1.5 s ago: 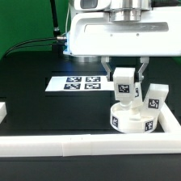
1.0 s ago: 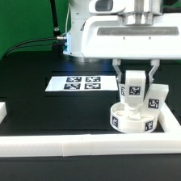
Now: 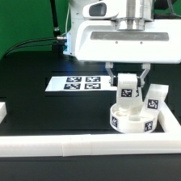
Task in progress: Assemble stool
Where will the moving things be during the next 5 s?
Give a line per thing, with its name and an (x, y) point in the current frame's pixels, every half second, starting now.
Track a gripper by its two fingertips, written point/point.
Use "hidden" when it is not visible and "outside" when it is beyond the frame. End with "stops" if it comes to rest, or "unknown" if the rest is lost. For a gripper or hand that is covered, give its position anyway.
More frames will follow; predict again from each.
white stool leg: (126, 92) (126, 93) (125, 94) (124, 97) (124, 101) (125, 102) (125, 102) (125, 102) (125, 102) (125, 102) (123, 102)
white stool leg: (154, 102) (154, 103) (154, 103) (153, 103) (155, 102) (157, 103) (158, 103) (158, 103) (158, 103) (158, 103) (156, 103)
gripper: (118, 86)/(135, 86) (117, 87)/(135, 87) (117, 86)/(134, 87) (115, 91)/(133, 91) (118, 95)/(135, 96) (111, 95)/(143, 96) (110, 81)/(145, 81) (110, 84)/(144, 85) (105, 84)/(139, 86) (103, 89)/(136, 90) (110, 89)/(134, 90)

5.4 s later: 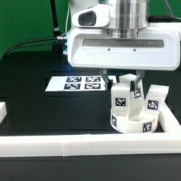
white stool leg: (121, 102) (122, 101) (129, 101) (134, 102) (141, 102) (147, 103) stops
white stool leg: (154, 103) (157, 103) (155, 96) (154, 95) (150, 92) (138, 93) stops
white stool leg: (132, 93) (134, 92) (122, 94) (120, 96) (118, 99) (122, 105) stops
gripper: (112, 89)/(130, 90) (115, 89)/(131, 91) (124, 88)/(132, 92) (129, 88)/(132, 93) (142, 89)/(137, 94) (151, 89)/(145, 94) (160, 73)/(152, 80) (153, 76)/(157, 83) (149, 75)/(168, 80) (149, 76)/outside (147, 77)/outside

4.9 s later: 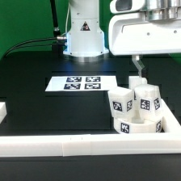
white stool leg: (148, 103) (148, 103) (148, 103) (148, 103) (147, 103) (145, 104) (154, 105) (156, 105) (158, 106) (162, 107) (162, 108)
white stool leg: (138, 94) (138, 94) (138, 94) (138, 94) (138, 94) (138, 94) (135, 96) (134, 97) (134, 97) (134, 98) (133, 99)
white stool leg: (122, 105) (122, 105) (122, 105) (122, 105) (120, 105) (117, 105) (125, 108) (125, 110) (126, 110) (129, 111) (129, 112)
round white stool seat: (138, 119) (138, 119) (138, 119) (138, 119) (137, 119) (135, 120) (137, 121) (137, 122) (138, 123) (139, 123) (139, 124)
gripper: (148, 77)/outside (150, 81)/outside (149, 84)/(173, 80) (142, 92)/(159, 86) (145, 96)/(156, 93) (145, 96)/(156, 94) (149, 95)/(166, 95) (149, 94)/(167, 96) (149, 94)/(165, 97) (153, 94)/(161, 96) (151, 90)/(164, 93)

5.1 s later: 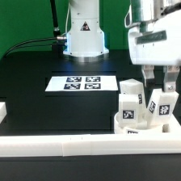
gripper: (153, 87)/(167, 90) (152, 80)/(177, 80) (151, 77)/outside (152, 79)/outside (154, 82)/outside (157, 83)/(175, 80) (163, 87)/(163, 83) (166, 89)/(155, 84) (170, 94)/(158, 88) (168, 93)/(157, 87) (163, 101)/(154, 94)

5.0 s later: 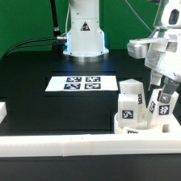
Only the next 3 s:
white stool leg: (161, 108) (159, 111) (155, 110) (150, 110) (148, 109) (149, 112) (149, 111)
white stool leg: (133, 99) (135, 100) (138, 98) (142, 95) (150, 95) (144, 96) (141, 96)
white stool leg: (128, 113) (123, 113) (120, 107) (118, 101) (121, 98) (118, 104) (117, 105)
round white stool seat: (139, 124) (137, 125) (136, 123) (134, 121) (136, 119) (137, 122) (136, 122)
gripper: (163, 101)/(154, 94) (158, 99)/(153, 95) (155, 98)/(155, 95) (143, 95)/(156, 95) (141, 94)/(158, 96) (137, 87)/(167, 91) (138, 68)/(172, 73)

